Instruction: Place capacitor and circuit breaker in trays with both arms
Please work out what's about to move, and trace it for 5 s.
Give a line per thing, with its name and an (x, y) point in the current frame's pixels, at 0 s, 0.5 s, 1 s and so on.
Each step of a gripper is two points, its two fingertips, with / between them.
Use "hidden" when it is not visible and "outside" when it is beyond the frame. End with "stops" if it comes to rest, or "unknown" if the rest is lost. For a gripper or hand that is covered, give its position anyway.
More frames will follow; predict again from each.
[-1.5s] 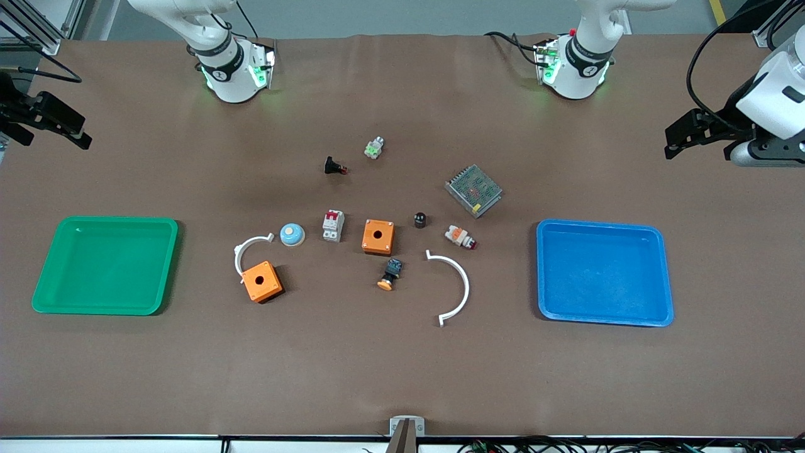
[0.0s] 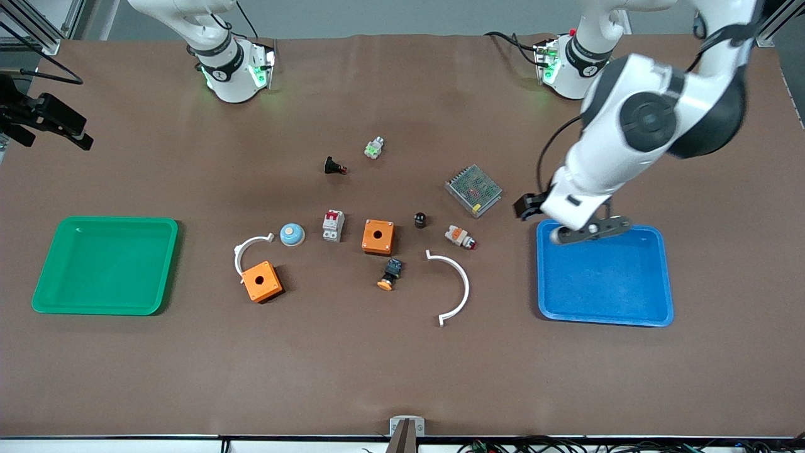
robot's left gripper: (526, 216)/(567, 209) (450, 229)/(480, 215) (418, 225)/(439, 211) (412, 224)/(429, 212) (413, 223)/(425, 215) (413, 231)/(422, 224) (438, 241)/(447, 232) (460, 249)/(469, 240) (478, 253)/(487, 243) (499, 262)/(508, 252) (538, 272)/(546, 262)
robot's right gripper: (35, 142)/(89, 145) (36, 142)/(89, 145) (35, 142)/(89, 145) (35, 142)/(88, 145) (35, 142)/(88, 145) (35, 142)/(88, 145) (35, 142)/(88, 145) (35, 142)/(89, 145) (35, 142)/(89, 145) (48, 147)/(101, 149) (95, 161)/(146, 160)

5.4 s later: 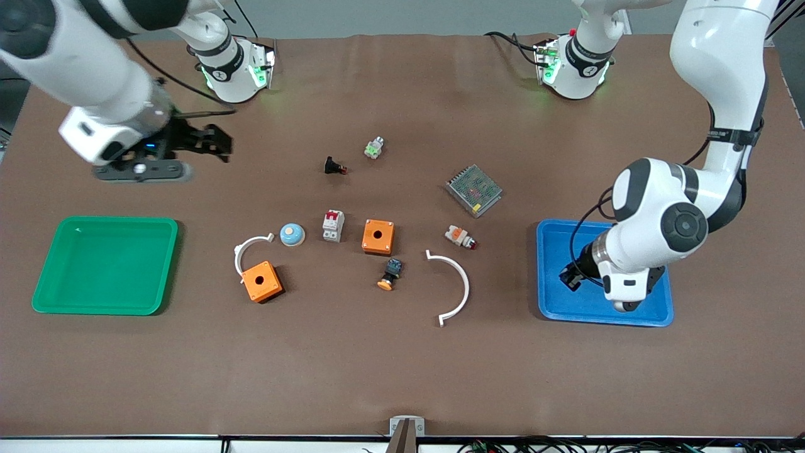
white and red circuit breaker: (333, 225) (333, 225) (333, 225) (333, 225) (333, 225) (333, 225) (328, 225) (320, 225) (214, 225) (108, 224) (79, 237)
robot's left gripper: (563, 278)/(571, 268) (583, 283)/(591, 274) (603, 280)/(612, 273) (600, 277)/(611, 270) (598, 285)/(624, 268) (592, 287)/(622, 271) (611, 274)/(649, 260) (655, 228)/(705, 219) (671, 179)/(725, 173) (652, 157)/(704, 152) (657, 151)/(710, 149)
robot's right gripper: (176, 159)/(224, 157) (267, 174)/(308, 174) (298, 187)/(335, 187) (315, 207)/(349, 207) (317, 214)/(349, 214) (318, 221)/(348, 221) (327, 223)/(340, 224) (311, 219)/(325, 220) (188, 204)/(206, 207) (88, 217)/(106, 220) (64, 235)/(81, 235)

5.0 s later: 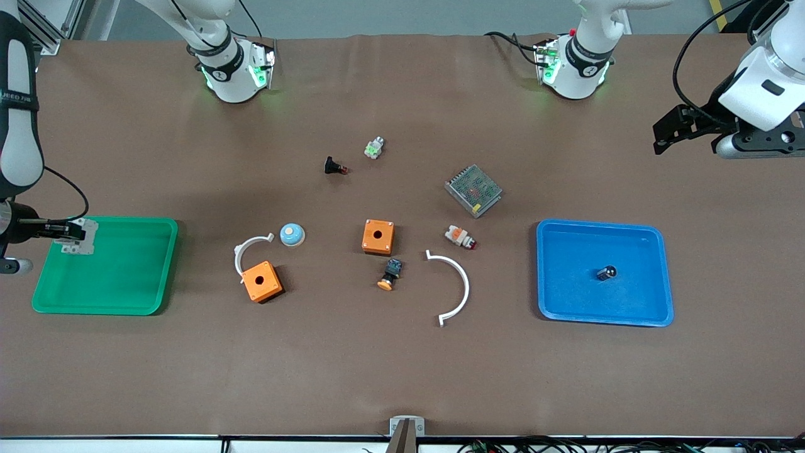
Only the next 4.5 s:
white and red circuit breaker: (79, 237) (78, 250) (91, 256) (104, 261) stops
robot's left gripper: (657, 151)/(710, 149) (660, 147)/(713, 146) (661, 145)/(715, 147) (668, 145)/(724, 146) (668, 147)/(724, 148) (670, 147)/(725, 148) stops
robot's right gripper: (64, 235)/(81, 235) (64, 248)/(80, 248) (71, 261)/(86, 261) (91, 261)/(105, 262) (88, 260)/(109, 261) (42, 244)/(79, 244) (53, 200)/(98, 199) (75, 186)/(122, 185) (57, 158)/(107, 155) (33, 173)/(86, 172)

